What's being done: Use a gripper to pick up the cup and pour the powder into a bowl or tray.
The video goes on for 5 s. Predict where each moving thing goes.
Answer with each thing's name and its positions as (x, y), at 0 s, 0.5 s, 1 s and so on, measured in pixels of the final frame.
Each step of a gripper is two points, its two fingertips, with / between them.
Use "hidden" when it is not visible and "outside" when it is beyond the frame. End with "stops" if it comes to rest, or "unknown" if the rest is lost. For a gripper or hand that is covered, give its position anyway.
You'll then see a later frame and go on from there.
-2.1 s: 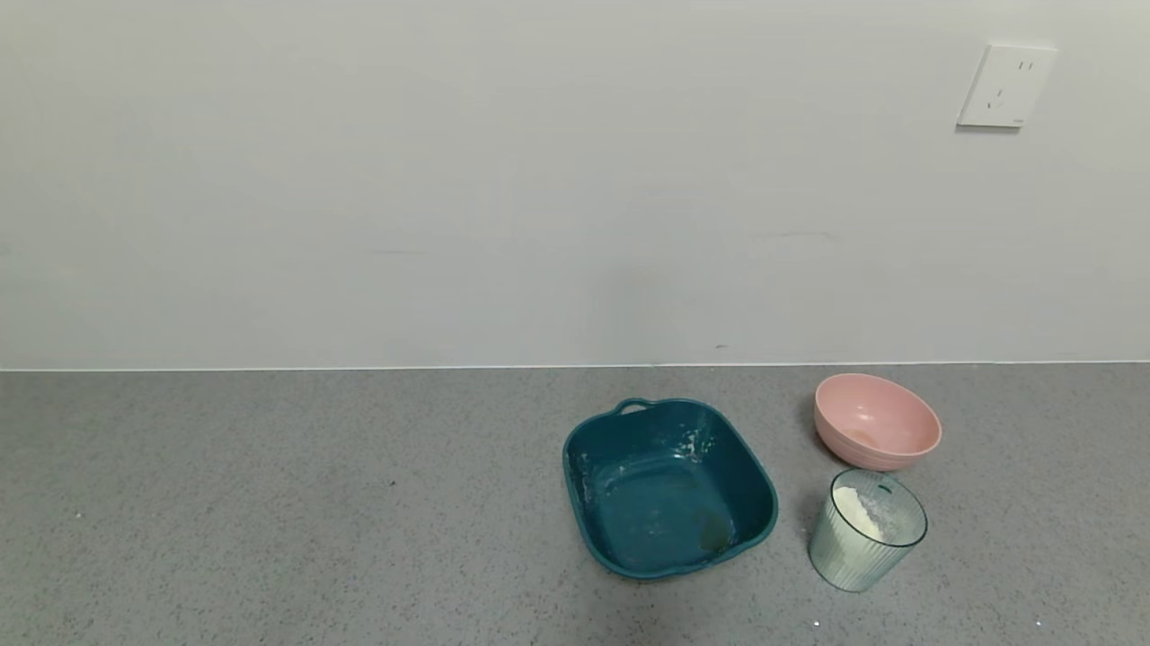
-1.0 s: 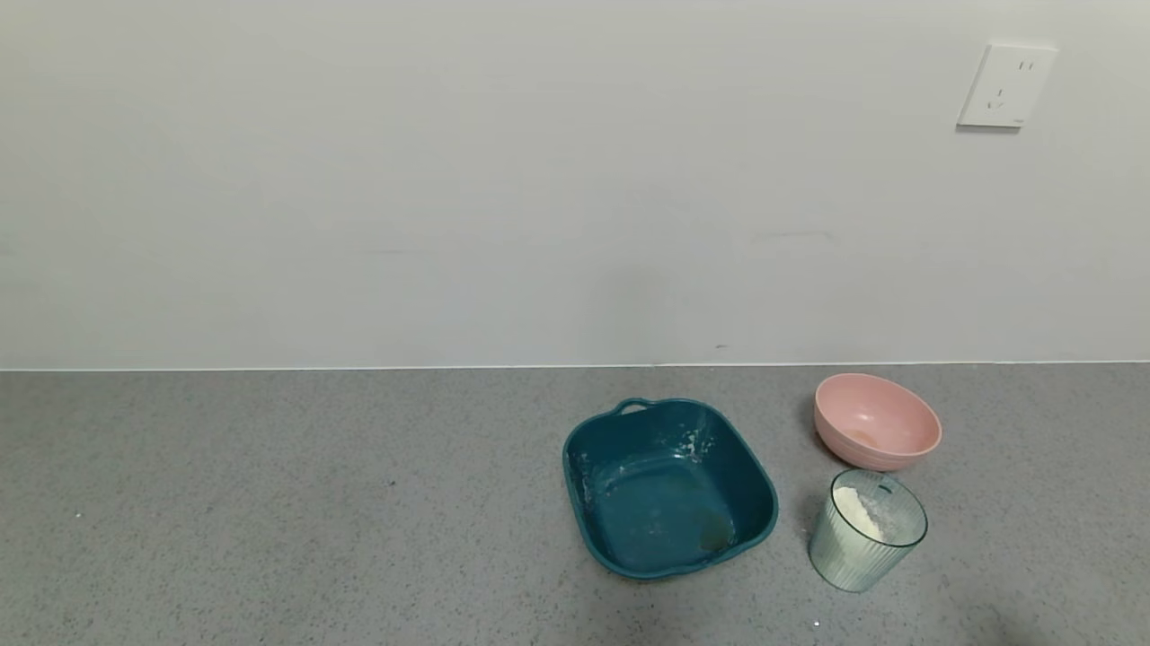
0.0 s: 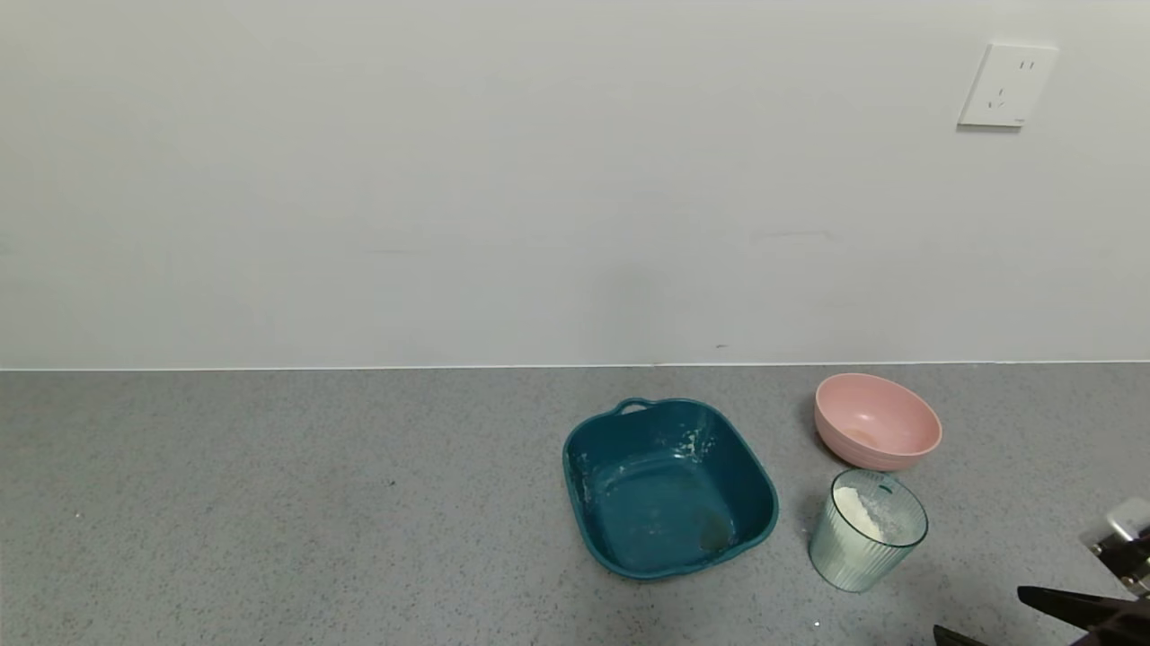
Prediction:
clear ribbed cup with powder: (868, 531) (868, 531) (868, 531) (868, 531) (868, 531) (868, 531) (865, 528) (863, 526) (862, 525) (876, 517) (919, 489)
robot's right gripper: (945, 632)/(1027, 592) (917, 640)/(998, 601) (912, 634)/(992, 598) (877, 615)/(954, 584) (860, 582)/(936, 557) (841, 558)/(916, 535) (815, 545)/(888, 522) (811, 542)/(885, 521) (822, 541)/(880, 525) (829, 529)/(888, 513) (874, 494)/(939, 480)

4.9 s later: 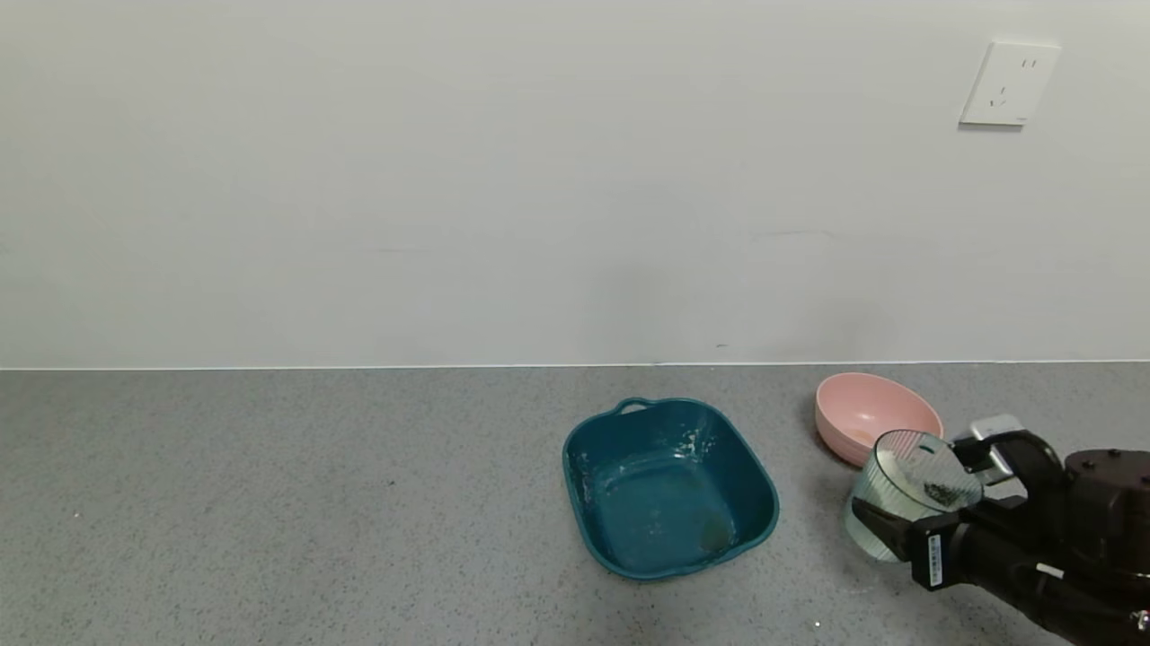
clear ribbed cup with powder: (913, 495) (958, 449) (1004, 402) (1044, 358) (1019, 348) (1004, 324) (973, 321) (967, 319) (957, 318) (948, 318) (930, 327)
robot's right gripper: (865, 503)/(929, 488) (944, 426)/(1019, 413) (993, 388)/(1073, 373) (1000, 380)/(1076, 352) (990, 375)/(1055, 335) (989, 348)/(1042, 301) (965, 350)/(998, 299) (973, 344)/(992, 289) (952, 342)/(956, 290) (953, 340)/(951, 290) (938, 346)/(934, 297)

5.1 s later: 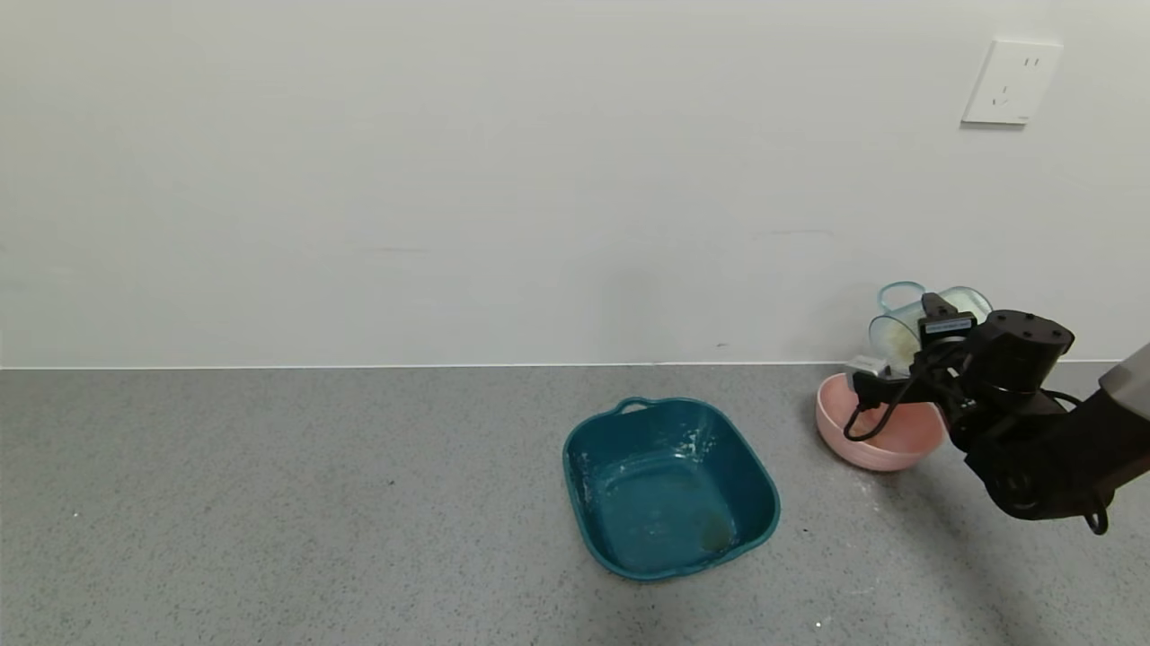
clear ribbed cup with powder: (927, 328) (928, 334) (930, 334) (952, 323) (976, 323) (992, 335) (1010, 341) (995, 346) (967, 367) (940, 397) (912, 426)
robot's right gripper: (935, 347)/(931, 299) (932, 352)/(927, 304) (936, 354)/(931, 306) (952, 344)/(951, 295) (975, 346)/(1000, 295) (985, 367)/(1035, 321) (991, 366)/(1065, 333) (940, 369)/(1021, 348) (908, 391)/(981, 381) (887, 404)/(956, 391) (870, 430)/(935, 414)

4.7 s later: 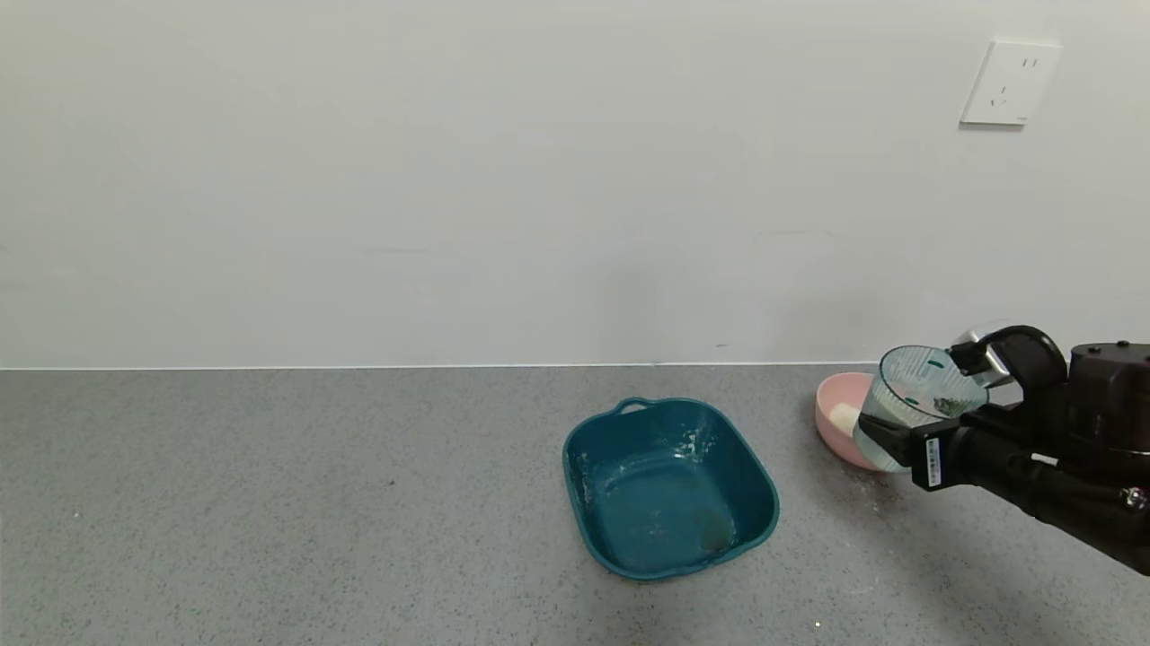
clear ribbed cup with powder: (918, 407) (906, 441) (888, 461) (874, 476) (868, 485) stops
robot's right gripper: (873, 418)/(939, 403) (860, 452)/(924, 435) (845, 476)/(905, 457) (834, 484)/(892, 466) (830, 501)/(887, 482) (823, 499)/(889, 476) (823, 502)/(893, 478) (852, 505)/(930, 480) (915, 486)/(1008, 462) (1040, 507)/outside outside

